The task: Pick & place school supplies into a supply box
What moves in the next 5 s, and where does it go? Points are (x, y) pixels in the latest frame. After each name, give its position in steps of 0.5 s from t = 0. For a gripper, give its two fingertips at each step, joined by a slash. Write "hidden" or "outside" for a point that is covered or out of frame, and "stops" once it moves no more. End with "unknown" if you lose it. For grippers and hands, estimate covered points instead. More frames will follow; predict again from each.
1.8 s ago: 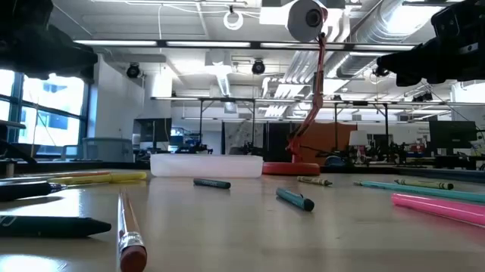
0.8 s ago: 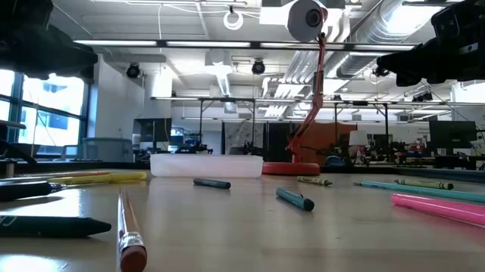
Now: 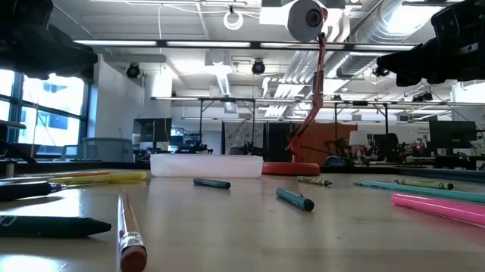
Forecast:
robot's left gripper: (95, 59)/(91, 58) (96, 31)/(91, 29) (94, 16)/(90, 12) (108, 17)/(104, 12) (150, 47)/(150, 44) (149, 77)/(150, 75) (148, 98)/(150, 95) (153, 82)/(157, 76) (147, 132)/(150, 128) (142, 148)/(149, 144) (132, 172)/(137, 170)
robot's right gripper: (379, 60)/(379, 60) (379, 60)/(379, 60) (375, 64)/(375, 64) (375, 40)/(375, 40) (360, 57)/(360, 57) (351, 73)/(350, 72) (351, 64)/(350, 65) (351, 59)/(351, 60) stops

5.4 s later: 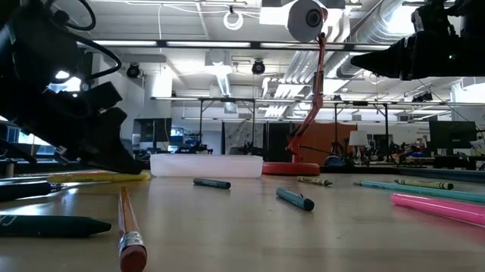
yellow pen: (99, 178) (101, 178) (131, 165) (180, 145) (218, 134) hidden hidden hidden hidden hidden hidden
teal pencil: (424, 190) (424, 190) (424, 190) (424, 190) (424, 190) (424, 190) (424, 190) (424, 190) (423, 189) (422, 188) (385, 126)
robot's left gripper: (129, 183)/(135, 183) (135, 183)/(140, 184) (137, 191)/(140, 191) (205, 128)/(208, 129) (241, 139)/(243, 139) (229, 157)/(233, 158) (241, 137)/(247, 136) (243, 132)/(249, 130) (243, 132)/(249, 130) (243, 132)/(249, 130) (247, 131)/(251, 128)
robot's right gripper: (351, 61)/(350, 62) (351, 61)/(350, 62) (351, 62)/(350, 63) (350, 61)/(350, 62) (350, 63)/(349, 64) (346, 87)/(346, 88) (342, 109)/(341, 110) (355, 147)/(357, 148) (356, 196)/(360, 193) (352, 198)/(352, 198) (314, 127)/(314, 127)

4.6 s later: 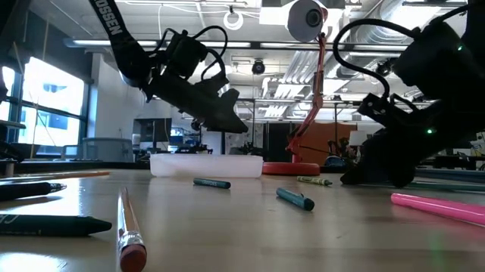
teal pencil: (421, 188) (376, 110) hidden hidden hidden hidden hidden hidden hidden hidden hidden
robot's left gripper: (243, 132)/(249, 130) (247, 127)/(252, 124) (224, 38)/(228, 33) (205, 43)/(209, 38) (205, 40)/(208, 34) (203, 36)/(206, 29) (153, 83)/(158, 78) (109, 123)/(116, 121) (83, 148)/(93, 147) (85, 163)/(95, 162) (90, 176)/(101, 175)
robot's right gripper: (345, 194)/(345, 194) (303, 97)/(303, 97) (245, 109)/(245, 109) (166, 131)/(166, 131) (165, 153)/(165, 152) (161, 131)/(163, 130) (197, 99)/(196, 99) (251, 53)/(249, 53) (278, 34)/(276, 34) stops

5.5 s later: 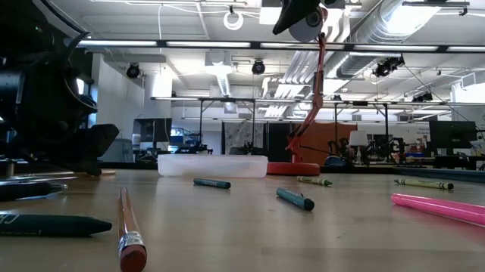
orange pencil: (65, 175) (65, 175) (66, 168) (120, 141) (181, 121) (211, 148) hidden hidden hidden hidden hidden
robot's left gripper: (91, 177)/(102, 177) (92, 182)/(102, 182) (106, 176)/(108, 175) (159, 116)/(160, 116) (215, 142)/(216, 142) (247, 152)/(249, 152) (245, 142)/(249, 143) (222, 69)/(224, 66) (191, 9)/(194, 3) (166, 51)/(173, 45) (171, 55)/(177, 50)
robot's right gripper: (276, 34)/(275, 34) (276, 34)/(275, 34) (276, 33)/(274, 34) (273, 32)/(272, 32) (294, 47)/(292, 48) (298, 79)/(295, 78) (297, 78)/(295, 78) (321, 89)/(316, 90) (369, 100)/(367, 103) (420, 140)/(415, 142) outside

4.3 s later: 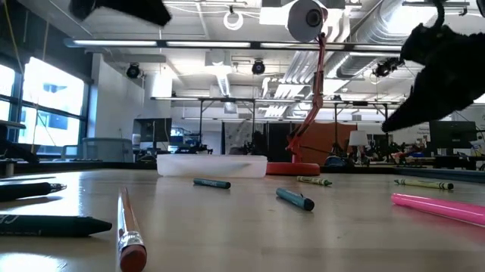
pink marker: (443, 208) (443, 208) (443, 208) (443, 208) (443, 208) (443, 208) (443, 208) (443, 208) (443, 208) (436, 210) (430, 212)
robot's left gripper: (166, 30)/(172, 24) (170, 56)/(177, 51) (174, 53)/(180, 47) (174, 52)/(181, 46) (174, 52)/(181, 46) (174, 53)/(180, 47) (174, 54)/(180, 48) (173, 55)/(179, 49) (173, 55)/(179, 49) (175, 53)/(181, 46) (179, 47)/(185, 41)
robot's right gripper: (385, 127)/(385, 129) outside outside outside outside outside outside outside outside (290, 59)/(290, 59) (211, 127)/(211, 126)

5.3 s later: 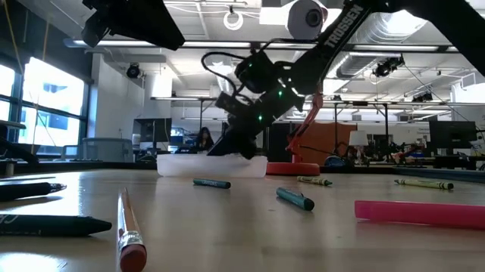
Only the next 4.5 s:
robot's left gripper: (178, 48)/(185, 42) (176, 53)/(182, 45) (128, 115)/(136, 101) (170, 107)/(164, 94) (162, 127)/(143, 124) (167, 118)/(147, 116) (104, 133)/(74, 133) (94, 87)/(62, 88) (154, 31)/(128, 31) (179, 93)/(157, 94)
robot's right gripper: (209, 157)/(209, 156) (208, 141)/(209, 139) (234, 67)/(233, 67) outside outside (282, 1)/(279, 3) (319, 13)/(314, 18) outside outside outside

